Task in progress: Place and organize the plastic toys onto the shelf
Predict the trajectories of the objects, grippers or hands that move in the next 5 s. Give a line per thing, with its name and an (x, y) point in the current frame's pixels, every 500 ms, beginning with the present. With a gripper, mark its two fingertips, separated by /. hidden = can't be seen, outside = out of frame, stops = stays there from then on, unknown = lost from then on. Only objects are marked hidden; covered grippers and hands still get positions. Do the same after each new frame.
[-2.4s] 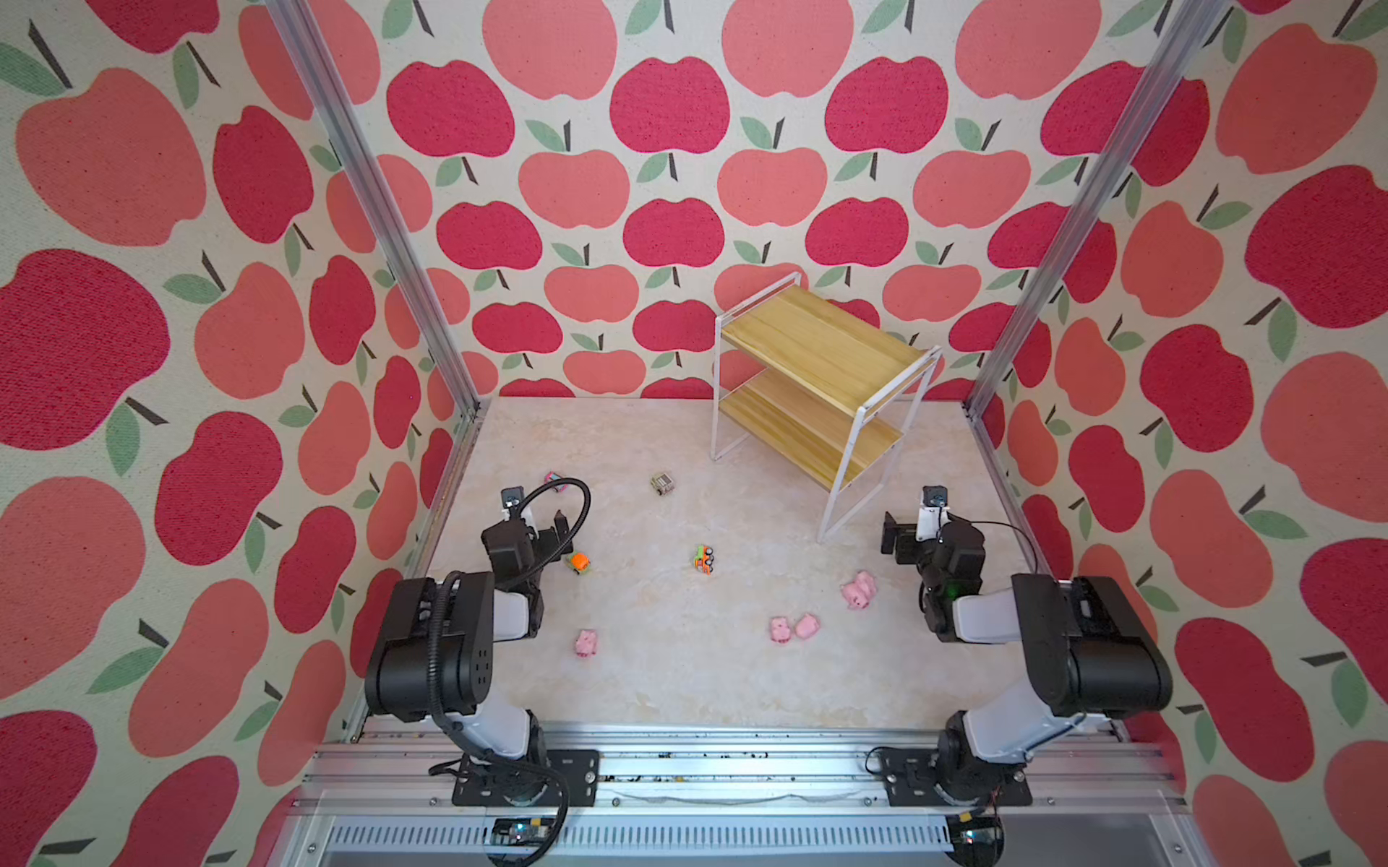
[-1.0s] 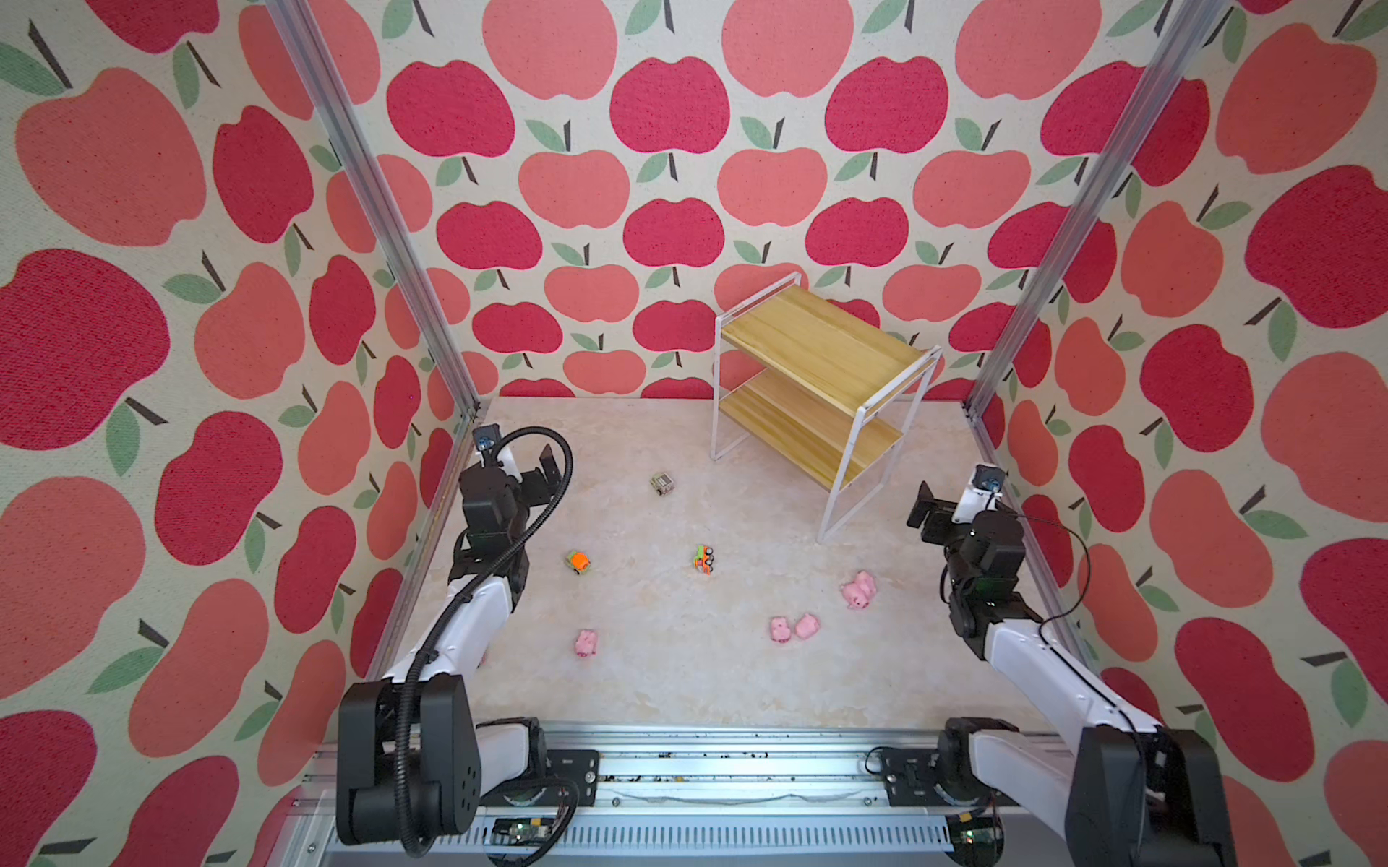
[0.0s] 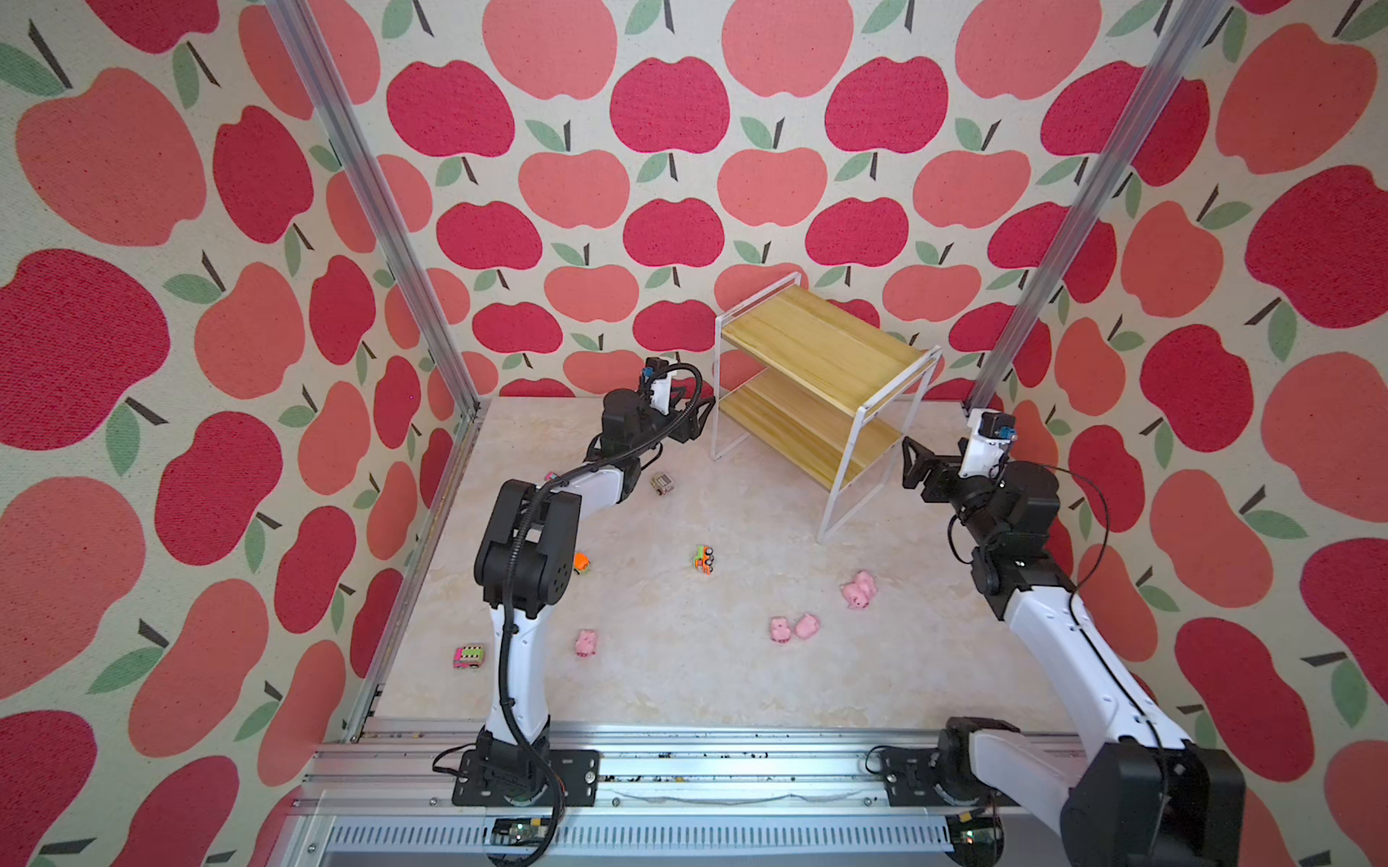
wooden shelf with white frame: (822, 397) (822, 397) (817, 397) (800, 400) (772, 400) (755, 395) (759, 392) (750, 394) stops
robot's left gripper: (688, 387)/(715, 398) (714, 377)/(729, 385) (723, 377)/(728, 381) (711, 390)/(715, 393) (683, 405)/(689, 407) (675, 428)/(681, 431) (679, 426)/(691, 430) (664, 420)/(677, 425) (647, 424)/(675, 431) (615, 472)/(660, 475) (587, 528)/(641, 523)
robot's right gripper: (905, 440)/(958, 442) (898, 438)/(949, 439) (908, 420)/(955, 426) (920, 381)/(955, 394) (875, 341)/(905, 358) (829, 321)/(857, 339) (840, 341)/(870, 358) (877, 407)/(918, 419) (859, 476)/(904, 480) (793, 539)/(836, 526) (735, 580)/(771, 553)

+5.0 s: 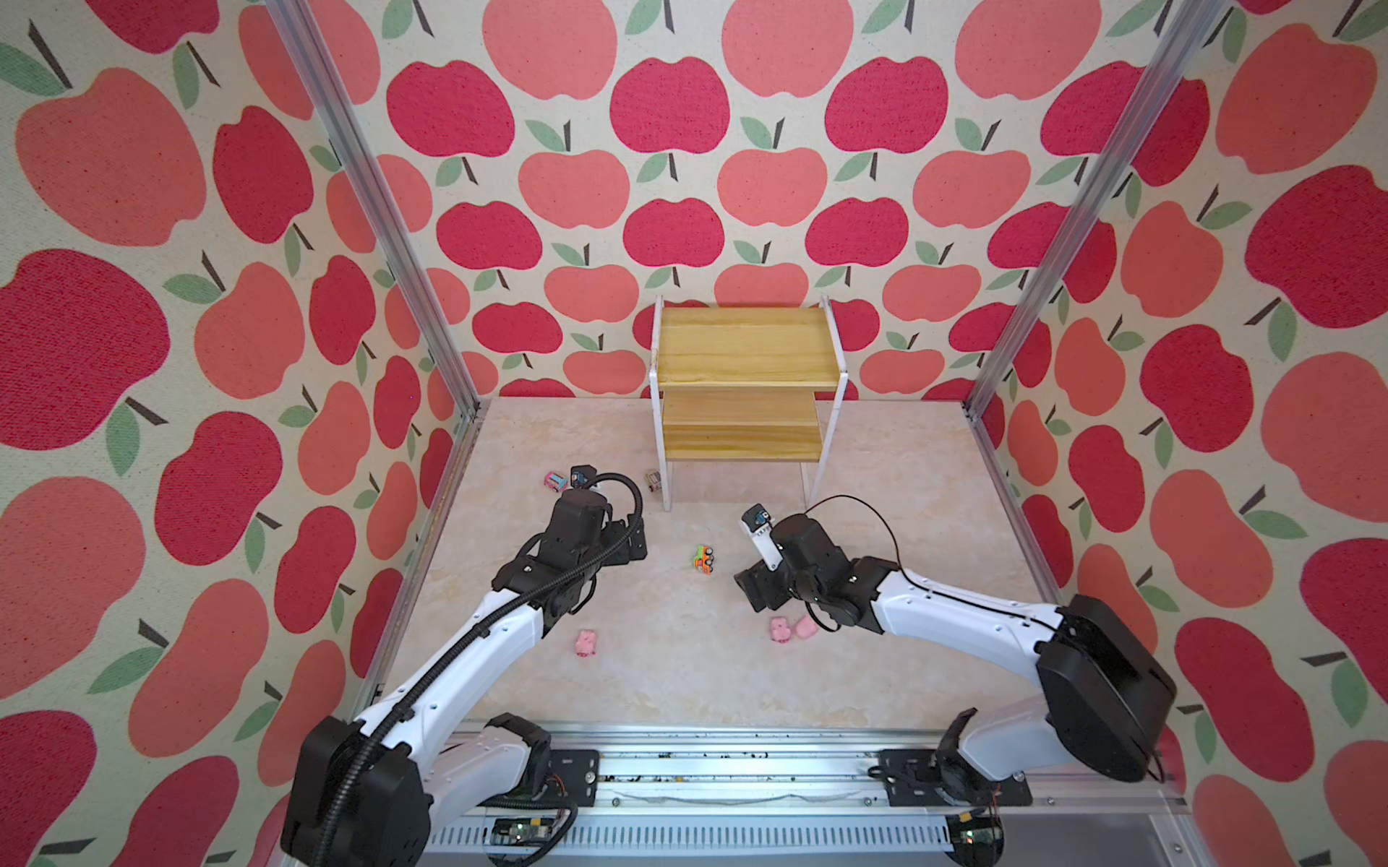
pink toy pig: (781, 629) hidden hidden hidden hidden (746, 600) hidden hidden hidden (770, 592) (768, 590)
robot's left gripper: (587, 528)/(641, 523) (582, 554)/(635, 546) (601, 559)/(652, 553) (607, 554)/(659, 550) (604, 526)/(659, 529) (610, 530)/(663, 536) stops
robot's right gripper: (735, 580)/(771, 553) (691, 580)/(724, 547) (742, 618)/(778, 592) (769, 649)/(790, 631) (756, 624)/(760, 622) (743, 612)/(748, 612) (774, 597)/(798, 599) (738, 606)/(758, 591) (742, 608)/(754, 597) (769, 597)/(786, 588) (764, 597)/(791, 589)

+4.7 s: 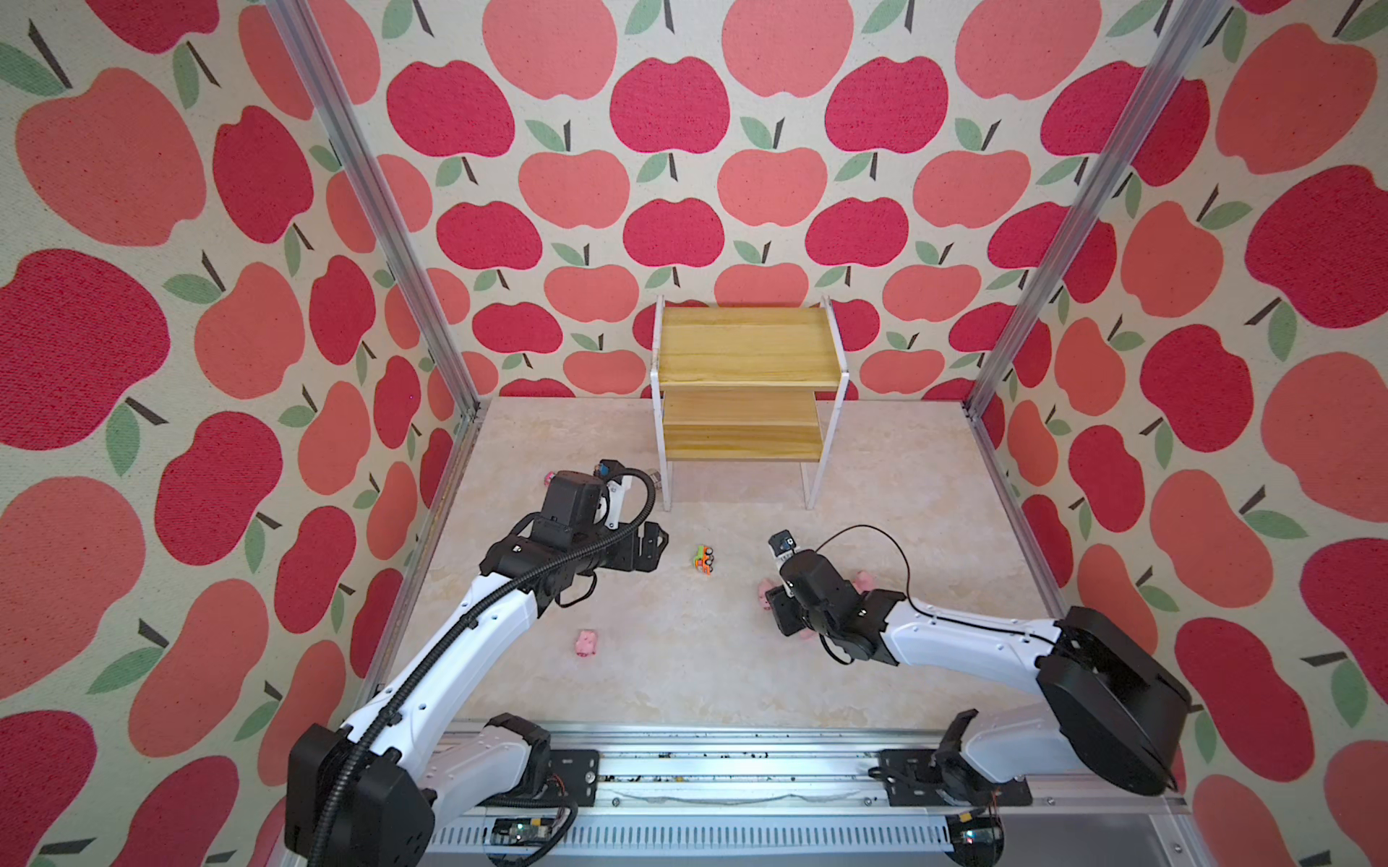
pink toy pig: (770, 592) (768, 590) (768, 590) (766, 584) (762, 574) (740, 548) (698, 481) (689, 442) (682, 430) stops
robot's left gripper: (616, 532)/(667, 539) (618, 533)/(669, 541) (620, 530)/(671, 540) (619, 529)/(670, 539) (619, 529)/(670, 539) (617, 526)/(668, 538) (595, 521)/(648, 527) (585, 518)/(639, 523) stops
robot's right gripper: (766, 597)/(790, 585) (759, 602)/(788, 596) (763, 608)/(794, 604) (754, 607)/(783, 602) (756, 593)/(766, 591) (741, 566)/(750, 561) (694, 494)/(703, 491) (685, 448)/(694, 446) (673, 438)/(683, 436) (669, 437)/(684, 434) (680, 451)/(703, 445)

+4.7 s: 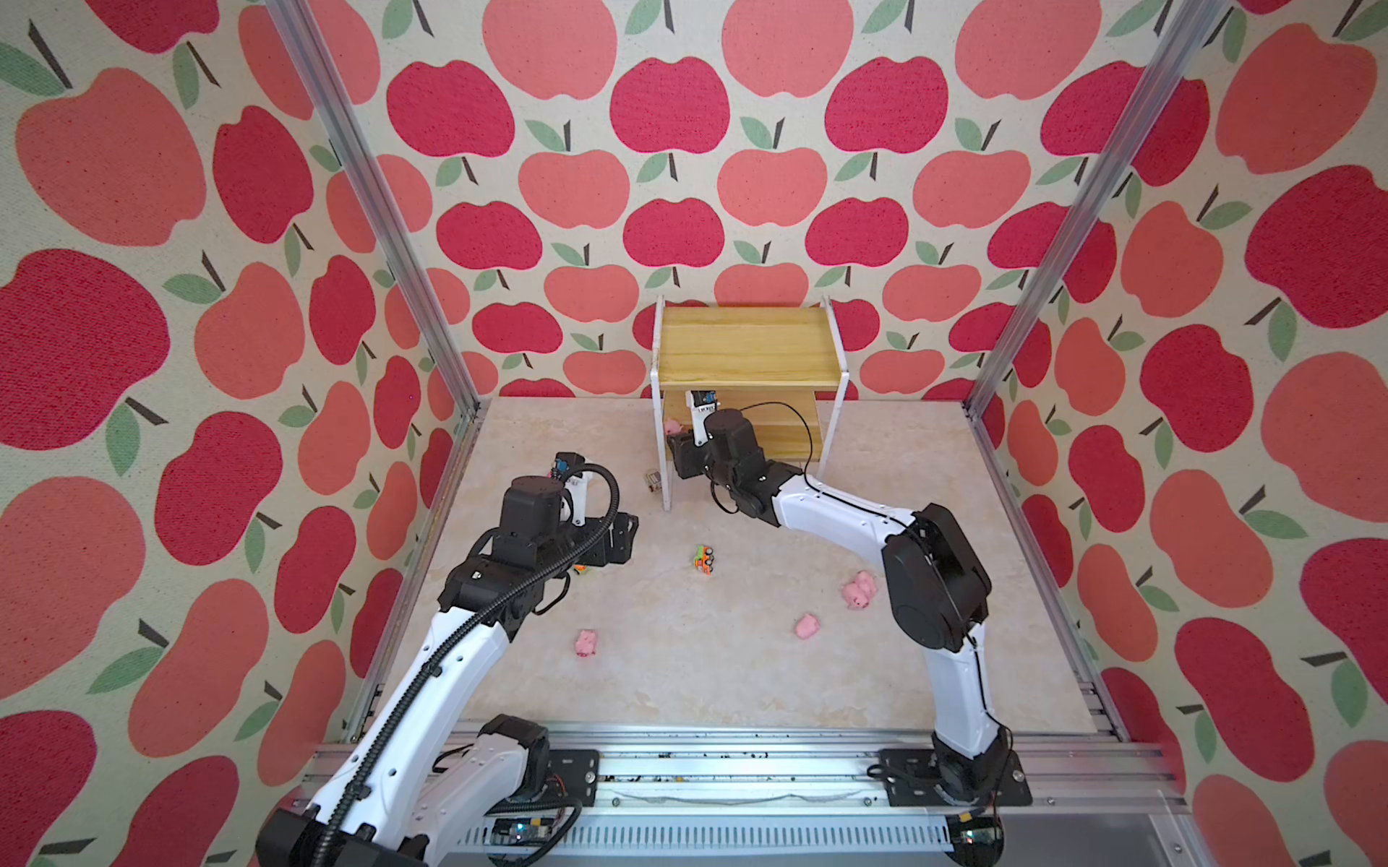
pink toy pig: (586, 642) (586, 642) (586, 642) hidden hidden hidden hidden (696, 613) (729, 601) (759, 590) hidden
robot's left gripper: (582, 518)/(636, 521) (570, 516)/(625, 517) (555, 539)/(610, 527) (538, 598)/(585, 564) (542, 606)/(581, 565) (531, 604)/(564, 558) (527, 600)/(558, 553) (535, 576)/(571, 535) (569, 553)/(614, 525) stops
robot's right gripper: (668, 438)/(688, 433) (686, 486)/(712, 475) (669, 628)/(688, 595) (623, 661)/(630, 623) (584, 669)/(584, 637) (574, 664)/(573, 643) (582, 647)/(582, 644) (662, 597)/(664, 595) (740, 583)/(742, 583) (759, 579)/(773, 578) (766, 584)/(793, 567)

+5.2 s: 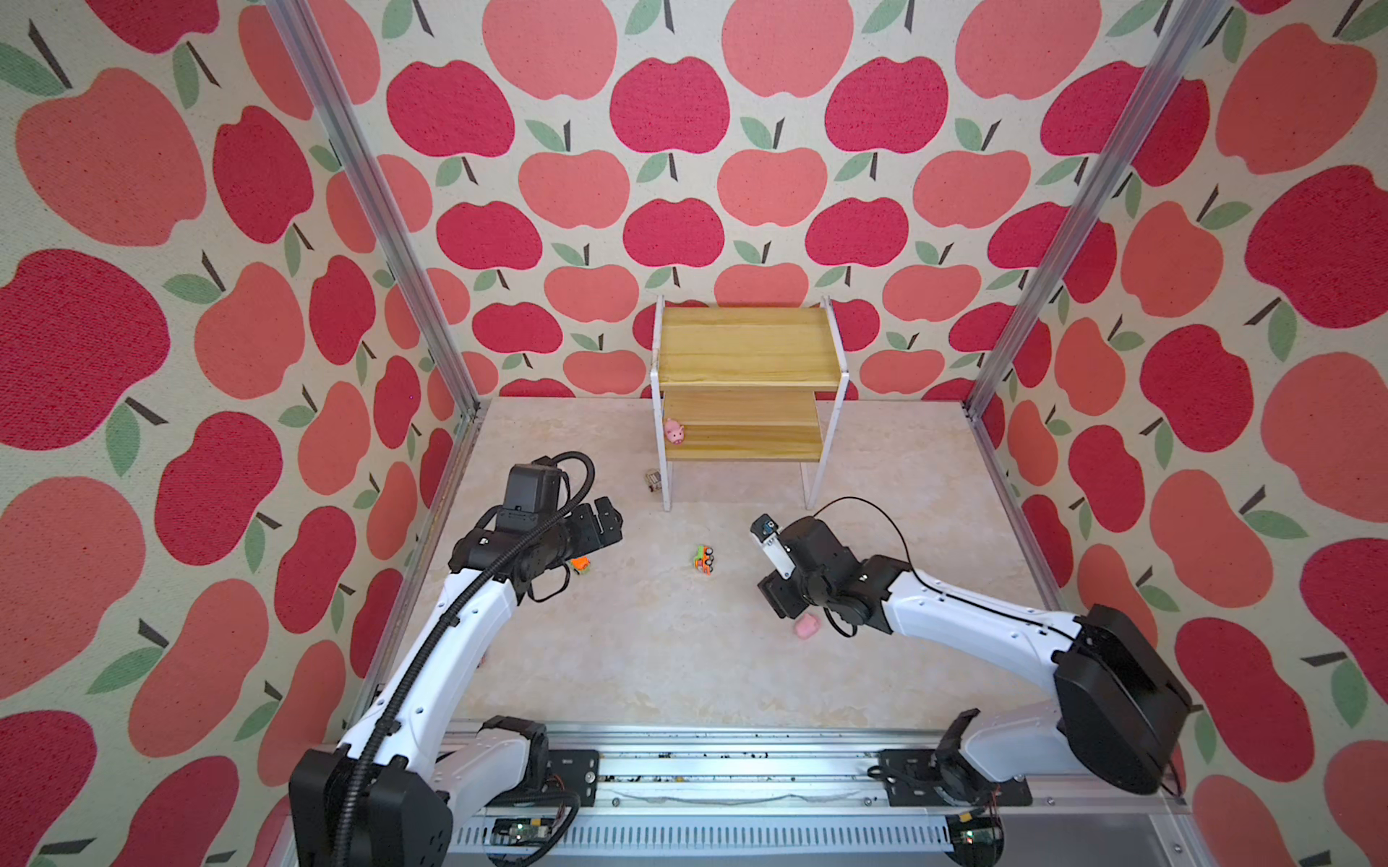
robot's left gripper: (570, 538)/(620, 518) (582, 511)/(634, 501) stops
robot's right gripper: (761, 588)/(788, 564) (765, 612)/(779, 578) (765, 597)/(770, 585) (750, 571)/(761, 563) (740, 559)/(756, 554) (733, 544)/(762, 535) (748, 584)/(776, 576) (743, 581)/(768, 575) (746, 574)/(766, 570) (743, 570)/(749, 569) (741, 559)/(744, 558)

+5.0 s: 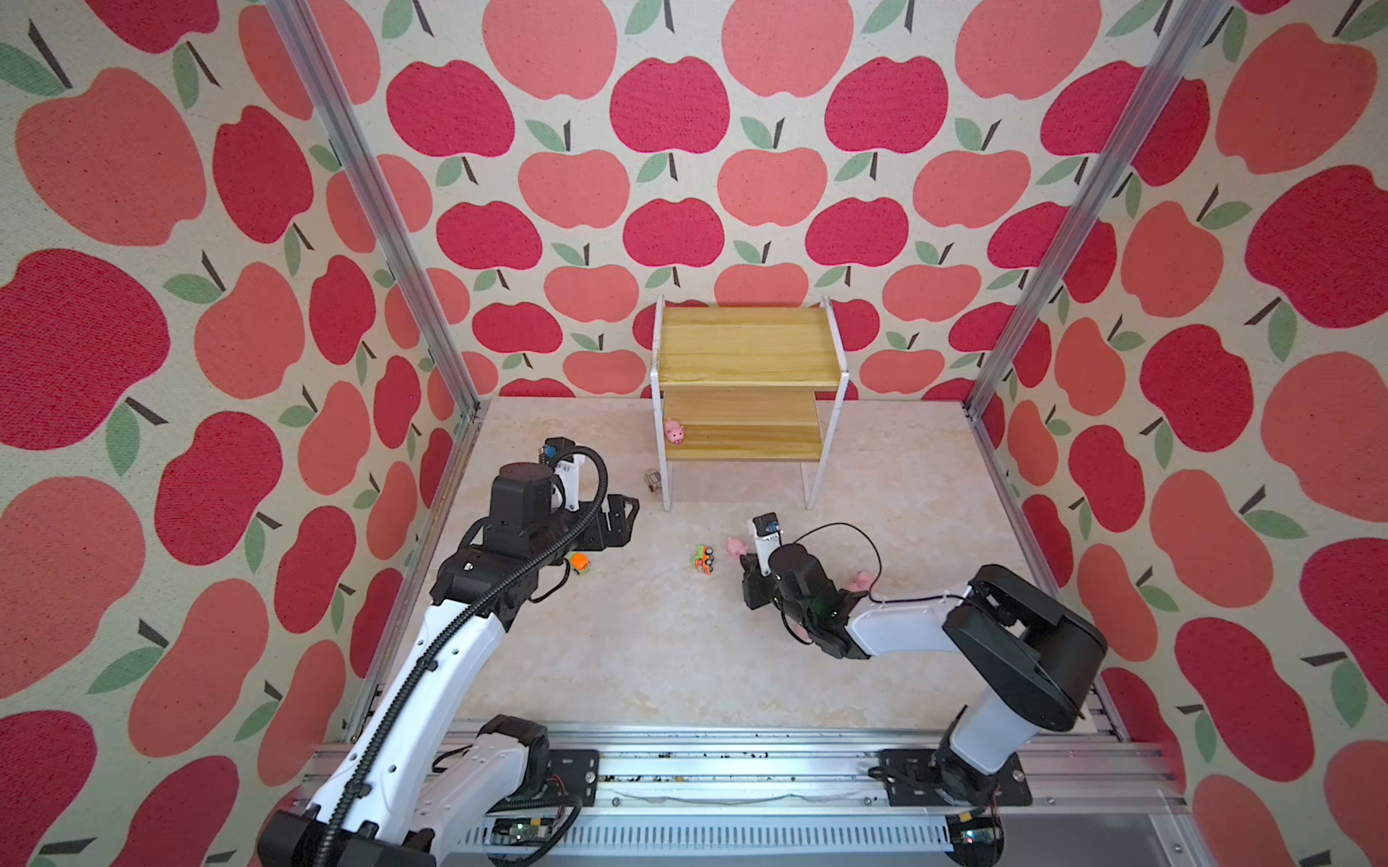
pink toy pig: (737, 546) (726, 502) (712, 453) (706, 428) stops
robot's left gripper: (585, 505)/(637, 504) (591, 509)/(643, 511) (600, 511)/(651, 526) (598, 508)/(650, 522) (596, 508)/(649, 521) (596, 508)/(649, 521) (596, 508)/(649, 521) (593, 509)/(646, 521) (580, 516)/(632, 514) (600, 457)/(627, 441) (635, 423)/(643, 418)
robot's right gripper: (741, 559)/(744, 558) (725, 500)/(728, 499) (712, 451)/(715, 451) (707, 439)/(710, 440) (705, 435)/(709, 435) (700, 433)/(712, 434) (708, 448)/(736, 448) (733, 505)/(770, 501) (786, 539)/(823, 536) (785, 530)/(818, 523) (791, 533)/(821, 523)

